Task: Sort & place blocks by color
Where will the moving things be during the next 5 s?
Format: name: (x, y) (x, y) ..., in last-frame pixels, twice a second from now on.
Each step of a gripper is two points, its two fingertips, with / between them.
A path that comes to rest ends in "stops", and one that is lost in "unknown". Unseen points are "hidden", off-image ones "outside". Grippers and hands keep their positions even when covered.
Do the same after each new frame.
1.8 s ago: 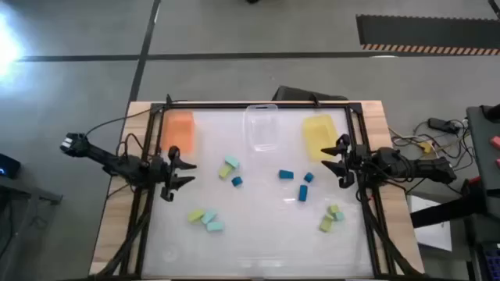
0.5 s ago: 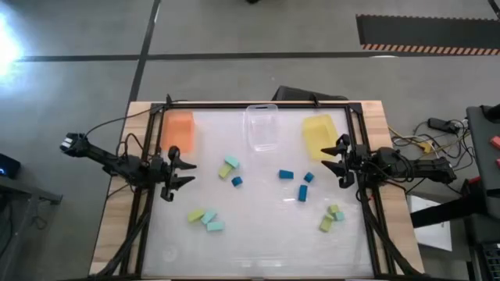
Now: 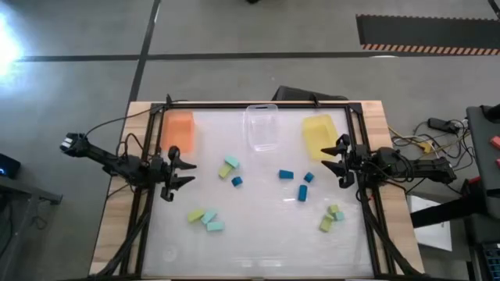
robot's left gripper: (199, 171)/(198, 180) (199, 171)/(198, 180) (196, 166)/(195, 175) (175, 147)/(170, 154) (178, 130)/(176, 134) (202, 131)/(205, 138) (226, 159)/(227, 167) (235, 160)/(233, 168) (233, 160)/(232, 167) stops
robot's right gripper: (318, 163)/(318, 153) (318, 163)/(317, 153) (323, 153)/(321, 146) (331, 134)/(330, 130) stops

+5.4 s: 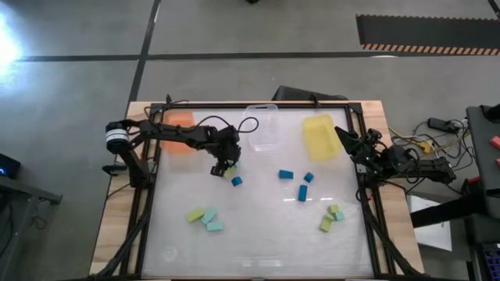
mint green block: (233, 162) (233, 162) (232, 155) (237, 131) (256, 108) hidden hidden hidden (255, 127) hidden (255, 127)
robot's left gripper: (234, 156)/(231, 166) (234, 158)/(232, 164) (233, 151)/(232, 157) (236, 123)/(237, 130) (254, 111)/(259, 114) (260, 117)/(264, 119) (260, 121)/(265, 124) (260, 120)/(265, 123) (259, 119)/(266, 122) (266, 114)/(271, 121) (263, 125)/(266, 134)
robot's right gripper: (331, 134)/(330, 130) (331, 134)/(330, 130) (331, 134)/(330, 130) (333, 129)/(333, 127) (340, 124)/(338, 121) (347, 117)/(348, 113) (342, 117)/(344, 112) (342, 117)/(344, 112) (341, 117)/(342, 113) (318, 134)/(319, 131) (304, 158)/(308, 151)

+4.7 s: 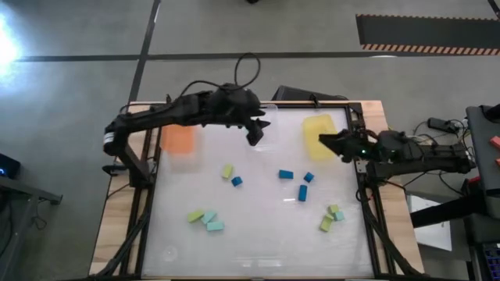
long blue block: (286, 174) (286, 174) (286, 174) (286, 174) (286, 175) (285, 176) (284, 169) (299, 149) (316, 134) (322, 131) (321, 133)
robot's left gripper: (264, 114)/(268, 122) (262, 133)/(265, 143) (249, 136)/(252, 143) (243, 129)/(246, 137) (243, 129)/(246, 137) (242, 128)/(246, 135) (241, 125)/(245, 133) (241, 125)/(245, 132) (240, 123)/(245, 130) (239, 121)/(244, 128) (239, 119)/(244, 125)
robot's right gripper: (309, 144)/(311, 140) (301, 167)/(304, 159) (289, 177)/(291, 168) (285, 179)/(287, 170) (281, 180)/(283, 170) (281, 179)/(282, 173) (281, 172)/(283, 167) (290, 146)/(294, 143) (311, 129)/(317, 128) (320, 130)/(326, 129) (317, 130)/(322, 129)

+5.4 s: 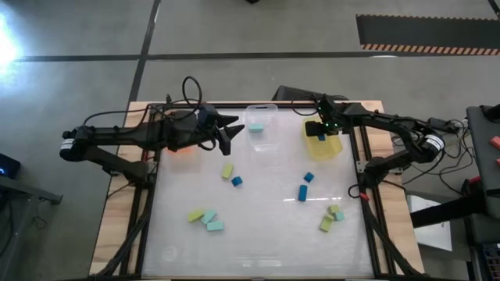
lime green block: (227, 171) (227, 171) (227, 171) (227, 171) (227, 172) (227, 172) hidden hidden hidden hidden (173, 130)
robot's left gripper: (238, 118)/(243, 125) (237, 122)/(243, 128) (222, 145)/(229, 149) (225, 159)/(231, 163) (226, 166)/(232, 171) (224, 169)/(231, 173) (225, 171)/(230, 174) (222, 166)/(227, 169) (205, 146)/(210, 148) (184, 128)/(189, 129) (172, 130)/(178, 131)
robot's right gripper: (316, 131)/(322, 130) (314, 133)/(322, 132) (315, 121)/(321, 121) (315, 114)/(320, 113) stops

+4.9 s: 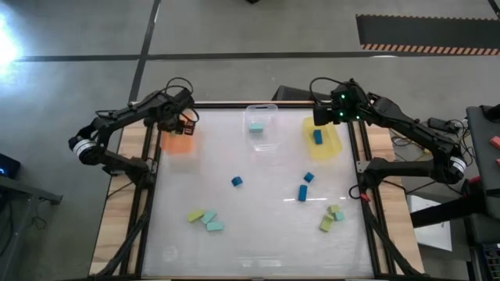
robot's left gripper: (171, 130)/(176, 131) (174, 133)/(180, 134) (174, 133)/(180, 134) (173, 132)/(182, 134) (181, 125)/(191, 127) (199, 125)/(207, 129) (224, 155)/(228, 164) (237, 177)/(239, 187) (237, 178)/(240, 188) (236, 178)/(238, 187) (232, 175)/(235, 184)
robot's right gripper: (315, 116)/(320, 115) (315, 116)/(320, 115) (315, 116)/(320, 116) (314, 118)/(319, 117) (305, 130)/(309, 130) (307, 159)/(312, 158) (318, 182)/(323, 181) stops

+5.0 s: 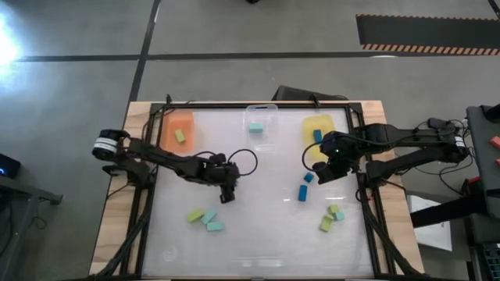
small blue cube: hidden (234, 180) (235, 180) (235, 180) (235, 180) (236, 179) (243, 177) (241, 154) (240, 141) (239, 135) (239, 134)
robot's left gripper: (233, 175)/(236, 185) (229, 175)/(232, 184) (230, 178)/(231, 181) (232, 176)/(235, 184) (236, 175)/(241, 186) (236, 178)/(238, 183) (244, 175)/(246, 179) (243, 150)/(244, 152) (242, 137)/(242, 137) (242, 133)/(241, 133) (242, 132)/(241, 131)
robot's right gripper: (320, 184)/(325, 182) (320, 184)/(325, 182) (319, 181)/(324, 179) (318, 180)/(323, 178) (318, 179)/(323, 177) (314, 176)/(318, 174) (296, 164)/(298, 159) (281, 150)/(281, 142) (262, 143)/(265, 126) (245, 146)/(248, 127) (240, 139)/(244, 121)

